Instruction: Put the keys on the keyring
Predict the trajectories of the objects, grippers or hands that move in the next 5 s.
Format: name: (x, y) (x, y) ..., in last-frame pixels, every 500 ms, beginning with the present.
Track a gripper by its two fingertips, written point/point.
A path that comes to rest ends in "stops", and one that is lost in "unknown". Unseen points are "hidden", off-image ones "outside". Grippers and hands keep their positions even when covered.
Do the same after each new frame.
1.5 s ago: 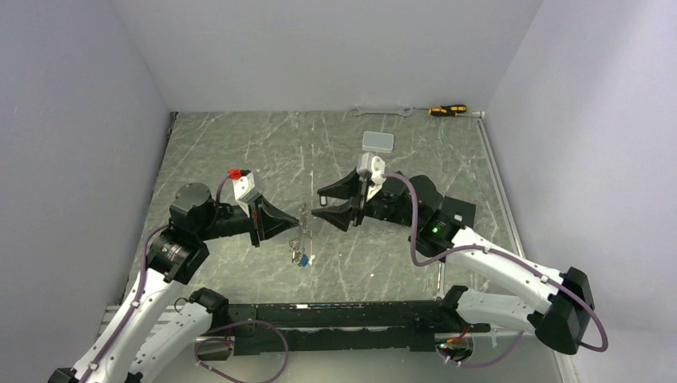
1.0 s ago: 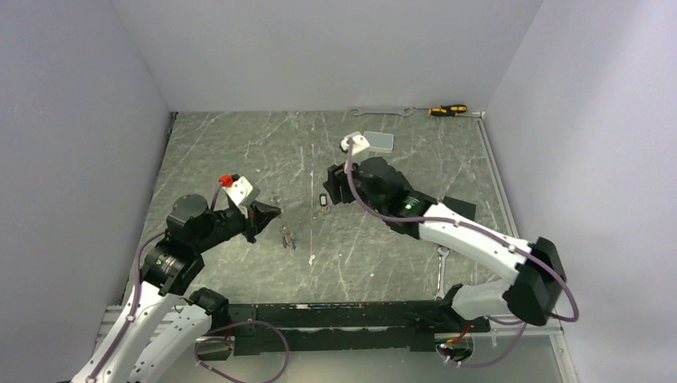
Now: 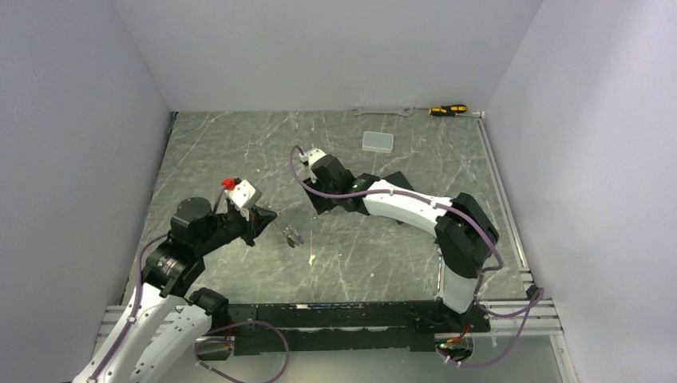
large metal keyring with keys: (287, 229) (281, 228) (275, 227) (275, 223) (272, 224) stops
robot's right gripper: (315, 204)/(325, 197) (317, 209)/(324, 203) (321, 213)/(328, 207) (323, 210)/(329, 204) (324, 206)/(325, 205) (325, 205)/(325, 205) (318, 198)/(318, 198) (318, 207)/(326, 201) (322, 210)/(330, 205) (326, 207)/(329, 205) (330, 207)/(332, 206)

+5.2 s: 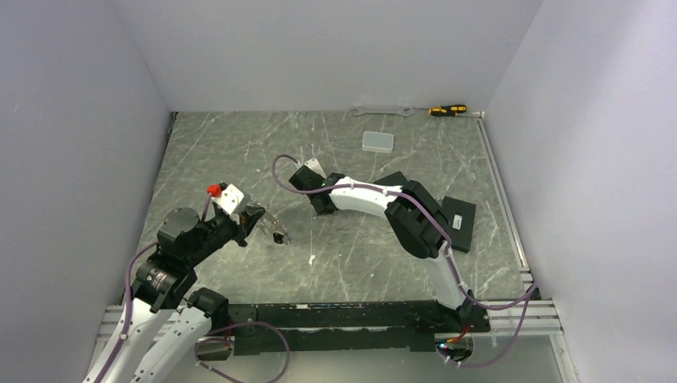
large metal keyring with keys: (270, 223) (270, 223) (270, 223) (272, 223) (278, 228) (277, 226) (271, 214) (281, 208) (289, 222) (293, 227) (300, 234)
key with black tag: (322, 213) hidden hidden (316, 222) (311, 230) (311, 232) (312, 231) (316, 226) (320, 218) (319, 228) (311, 234)
robot's left gripper: (264, 209)/(264, 209) (264, 209)/(264, 209) (264, 209)/(264, 209) (265, 210)/(265, 210) (272, 215)/(272, 215) (270, 210)/(270, 210) (260, 200)/(260, 200) (264, 193)/(264, 193) (283, 208)/(283, 208) (294, 215)/(294, 215) (294, 217)/(294, 217)
robot's right gripper: (330, 206)/(331, 205) (334, 208)/(334, 208) (332, 200)/(332, 200) (321, 215)/(321, 215) (311, 226)/(311, 226) (312, 227)/(312, 227) (313, 226)/(313, 226) (316, 222)/(316, 222) (323, 211)/(323, 211) (320, 223)/(321, 223) (311, 231)/(311, 231)

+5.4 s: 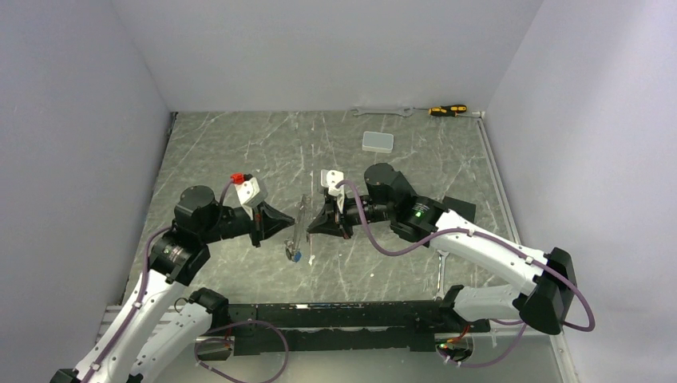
key with black tag: (308, 235) (305, 230) (303, 225) (303, 223) (303, 222) (300, 222) (299, 220) (298, 219) (296, 221) (295, 219) (297, 214)
robot's right gripper: (308, 229)/(308, 229) (305, 223)/(305, 223) (302, 219)/(302, 219) (301, 216)/(301, 216) stops

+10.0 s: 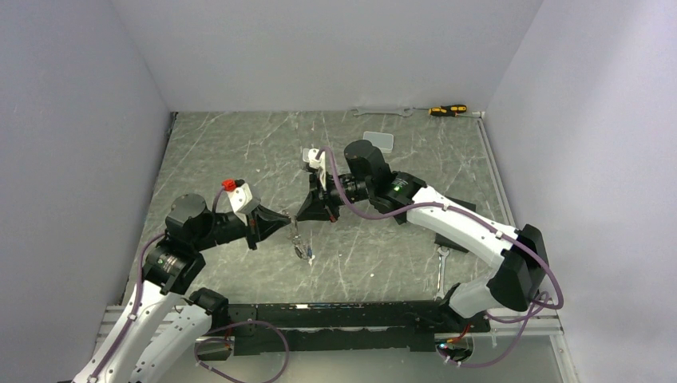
key with black tag: (295, 223) (302, 228) (309, 232) (307, 233) (302, 227) (304, 222) (305, 221) (300, 223) (299, 224) (299, 227) (298, 231)
robot's right gripper: (297, 217)/(297, 217) (305, 214)/(305, 213) (310, 222)/(310, 222) (308, 229)/(308, 229) (302, 221)/(302, 220) (302, 215)/(302, 215) (302, 212)/(302, 212) (301, 214)/(301, 214) (300, 215)/(300, 215) (302, 221)/(302, 211) (305, 219)/(305, 207)

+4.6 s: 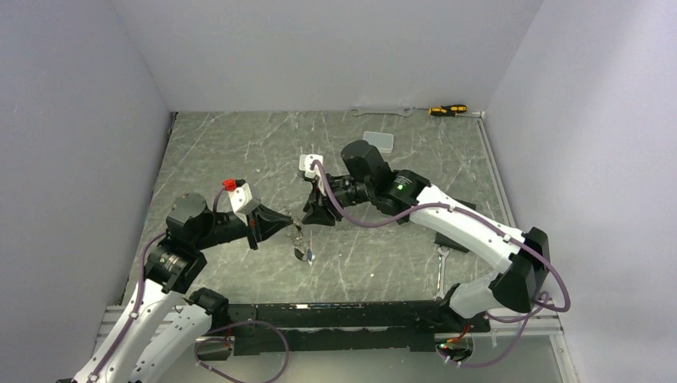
large metal keyring with keys: (299, 235) (297, 239) (298, 239) (299, 239) (299, 239) (298, 238) (297, 237) (296, 235) (308, 228) (320, 222) (321, 228)
key with black tag: (298, 227) (297, 231) (298, 232) (299, 232) (299, 232) (297, 230) (296, 230) (297, 231) (309, 223) (321, 216) (324, 222)
robot's left gripper: (292, 220)/(292, 220) (292, 224)/(292, 224) (294, 223)/(294, 223) (294, 223)/(294, 223) (293, 223)/(293, 223) (293, 222)/(293, 222) (292, 221)/(292, 221) (291, 219)/(292, 222) (281, 204)/(295, 234) (288, 206)/(299, 230) (298, 211)/(305, 229)
robot's right gripper: (303, 221)/(304, 210) (303, 222)/(303, 208) (304, 230)/(303, 217) (301, 228)/(300, 216) (299, 227)/(299, 216) (298, 227)/(297, 220) (296, 227)/(296, 221) (296, 222)/(296, 222) (312, 216)/(312, 216) (327, 210)/(327, 210) (343, 221)/(343, 220)

